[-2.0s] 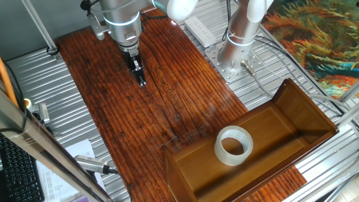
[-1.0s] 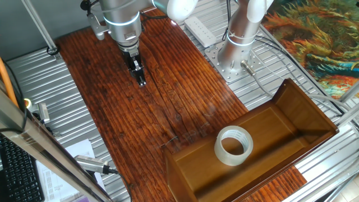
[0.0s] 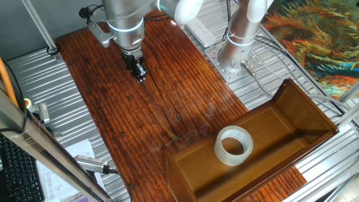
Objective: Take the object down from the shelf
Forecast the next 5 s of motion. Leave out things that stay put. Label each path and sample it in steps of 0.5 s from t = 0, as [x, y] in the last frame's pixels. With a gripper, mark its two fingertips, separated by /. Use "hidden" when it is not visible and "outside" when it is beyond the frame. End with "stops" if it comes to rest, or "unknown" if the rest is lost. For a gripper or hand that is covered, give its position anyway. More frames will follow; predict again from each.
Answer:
gripper: [139, 82]/[132, 74] [136, 78]/[136, 78] [137, 78]/[137, 78] [142, 83]/[142, 83] [144, 87]/[144, 87] [144, 87]/[144, 87] [147, 91]/[147, 91] [154, 99]/[154, 99] [154, 101]/[154, 101] [154, 100]/[154, 100] [159, 103]/[159, 103]

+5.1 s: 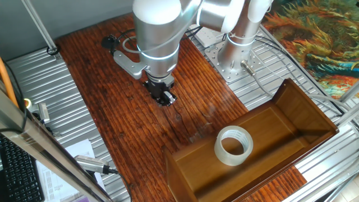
gripper: [160, 104]/[160, 104] [169, 105]/[169, 105] [169, 106]/[169, 106] [170, 106]/[170, 106] [178, 107]/[176, 105] [192, 118]/[188, 114] [191, 117]/[190, 116] [193, 117]/[191, 115] [208, 121]/[203, 117] [212, 126]/[207, 122] [212, 125]/[207, 121]

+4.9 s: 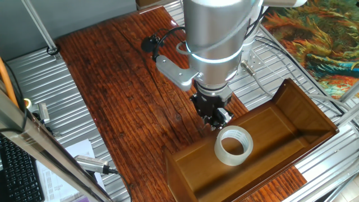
clear tape roll: [233, 146] [233, 146] [233, 146] [233, 146] [233, 146] [233, 146] [233, 146] [233, 146] [233, 148] [234, 146] [228, 139]
gripper: [212, 125]/[207, 121] [219, 129]/[210, 123] [228, 134]/[217, 126] [230, 135]/[219, 127] [228, 136]/[217, 128] [227, 138]/[216, 130] [226, 139]/[216, 131] [223, 137]/[218, 133] [223, 137]/[218, 134] [224, 133]/[221, 131] [210, 120]/[207, 118]

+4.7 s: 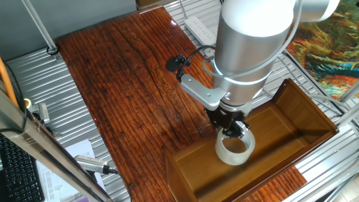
clear tape roll: [235, 145] [223, 135] [211, 126] [202, 118] [192, 112] [184, 108] [181, 106] [179, 105] [172, 103] [169, 101] [167, 99]
gripper: [223, 132]/[220, 130] [206, 117]/[203, 115] [191, 107]/[188, 106] [191, 108]/[188, 106] [185, 105]/[183, 103] [174, 95]/[172, 93] [172, 94]/[170, 92] [171, 95]/[169, 93] [161, 92]/[160, 90] stops

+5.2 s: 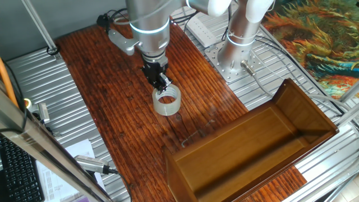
clear tape roll: [167, 100] [160, 103] [155, 104] [153, 103] [150, 104] [144, 102] [139, 101] stops
gripper: [159, 92]/[157, 90] [153, 97]/[151, 96] [148, 96]/[146, 94] [146, 96]/[145, 94] [145, 96]/[144, 94] [137, 95]/[135, 93] [134, 94]/[132, 92] [134, 95]/[133, 94] [134, 96]/[133, 94] [134, 96]/[132, 94] [134, 94]/[131, 91]

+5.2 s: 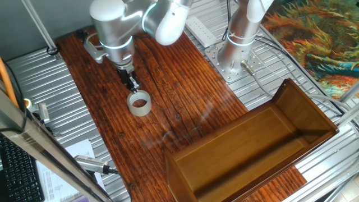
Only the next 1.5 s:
gripper: [132, 92]/[130, 89] [121, 85]/[121, 85] [119, 79]/[119, 79] [118, 77]/[118, 77]

